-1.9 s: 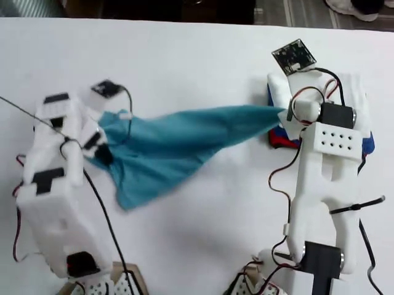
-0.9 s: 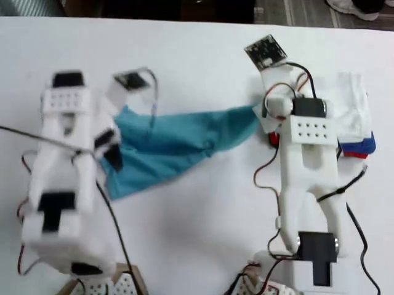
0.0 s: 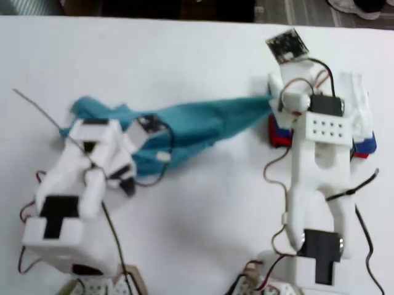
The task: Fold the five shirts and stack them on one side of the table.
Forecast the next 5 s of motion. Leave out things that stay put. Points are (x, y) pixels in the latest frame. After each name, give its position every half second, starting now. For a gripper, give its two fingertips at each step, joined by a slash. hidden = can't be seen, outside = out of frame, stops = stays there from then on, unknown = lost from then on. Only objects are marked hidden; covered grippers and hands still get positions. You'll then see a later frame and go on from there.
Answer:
teal shirt: (161, 135) (160, 134) (160, 134) (160, 133) (161, 132) (165, 127) (170, 123) (165, 134) (146, 168) (146, 169) (148, 166)
left gripper: (113, 178)/(132, 196) (109, 167)/(128, 183) (110, 168)/(129, 183) (111, 168)/(130, 184) (105, 164)/(122, 179) (70, 140)/(82, 154) (36, 116)/(42, 129) (29, 121)/(33, 131) (64, 170)/(68, 176) (58, 177)/(63, 182) (58, 177)/(63, 182)
right gripper: (279, 104)/(286, 104) (278, 104)/(285, 104) (278, 104)/(285, 104) (278, 104)/(285, 104) (281, 102)/(288, 101) (295, 89)/(303, 86) (308, 76)/(318, 70) (283, 88)/(293, 82) (199, 138)/(206, 135) (167, 135)/(174, 132) (199, 118)/(220, 114)

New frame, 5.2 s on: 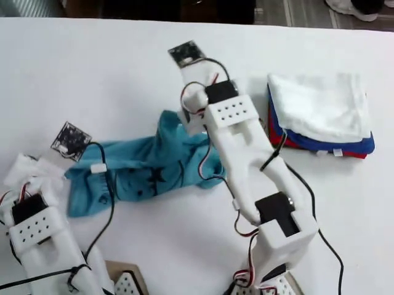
right gripper: (193, 125)/(214, 119) (179, 129)/(199, 121) (170, 129)/(190, 120) (185, 123)/(204, 117) (179, 120)/(198, 114) (161, 117)/(180, 109) (161, 120)/(179, 112) (161, 122)/(178, 115) (155, 119)/(172, 112) (149, 123)/(166, 114) (148, 129)/(161, 122)

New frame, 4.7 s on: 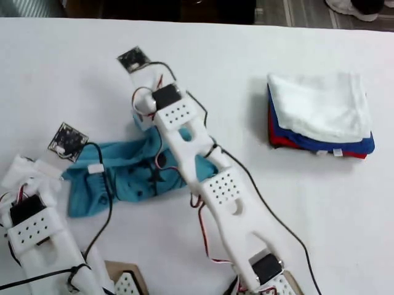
teal shirt: (146, 167) (145, 169) (144, 170) (145, 169) (145, 169) (151, 151) (156, 130) (152, 113) (155, 129) (176, 150) (199, 156)
left gripper: (56, 176)/(61, 181) (56, 176)/(61, 181) (56, 176)/(61, 181) (56, 176)/(61, 181) (56, 176)/(61, 181) (45, 154)/(49, 161) (29, 128)/(33, 136) (10, 104)/(15, 112) (1, 109)/(7, 119) (3, 114)/(10, 122) (5, 108)/(14, 113)
right gripper: (148, 127)/(165, 117) (147, 131)/(159, 125) (146, 136)/(153, 132) (148, 131)/(154, 128) (149, 127)/(155, 123) (185, 77)/(193, 73) (229, 25)/(240, 23) (271, 13)/(290, 18) (307, 22)/(330, 32) (339, 53)/(364, 75) (353, 74)/(379, 107)

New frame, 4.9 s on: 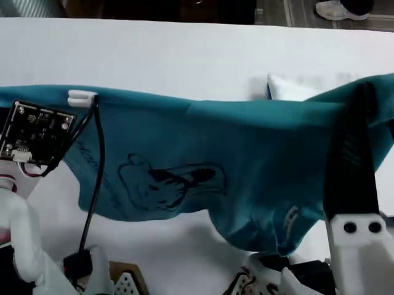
teal shirt: (202, 158) (187, 149) (173, 140) (164, 130) (163, 129) (176, 150) (175, 152) (175, 154) stops
left gripper: (5, 109)/(14, 114) (6, 106)/(14, 112) (15, 98)/(20, 106) (44, 77)/(49, 84) (51, 80)/(57, 86) (73, 122)/(78, 127) (76, 144)/(82, 149) (80, 165)/(86, 171) (81, 178)/(87, 184) (79, 184)/(85, 189) (78, 185)/(87, 193)
right gripper: (365, 83)/(392, 119) (304, 39)/(330, 57) (245, 6)/(267, 8) (206, 18)/(216, 15) (216, 37)/(225, 35) (224, 75)/(232, 73) (228, 104)/(237, 102) (233, 133)/(241, 131) (236, 162)/(244, 160) (238, 169)/(246, 167) (238, 181)/(247, 179)

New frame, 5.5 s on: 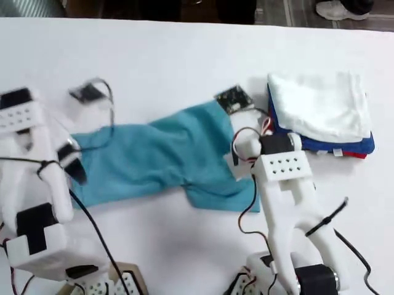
left gripper: (62, 166)/(84, 183) (73, 156)/(86, 170) (78, 148)/(84, 158) (77, 143)/(82, 150) (75, 155)/(83, 163) (76, 169)/(83, 175) stops
right gripper: (238, 173)/(254, 170) (221, 140)/(240, 136) (216, 118)/(233, 115) (227, 104)/(239, 103) (232, 94)/(246, 93) (230, 111)/(248, 110) (223, 174)/(241, 168) (210, 197)/(228, 188) (206, 205)/(222, 195) (212, 184)/(228, 176) (196, 203)/(211, 192)

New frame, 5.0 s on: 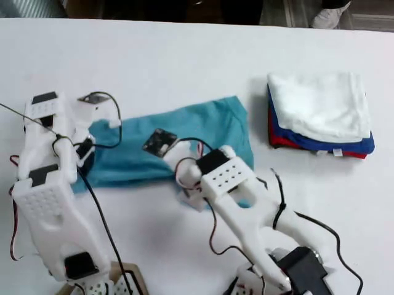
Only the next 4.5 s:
right gripper: (196, 203)/(211, 192) (195, 206)/(207, 196) (201, 196)/(211, 190) (198, 192)/(207, 187) (199, 191)/(207, 185) (199, 189)/(207, 184) (189, 200)/(204, 189) (186, 205)/(201, 193) (197, 207)/(212, 197) (209, 209)/(224, 200)

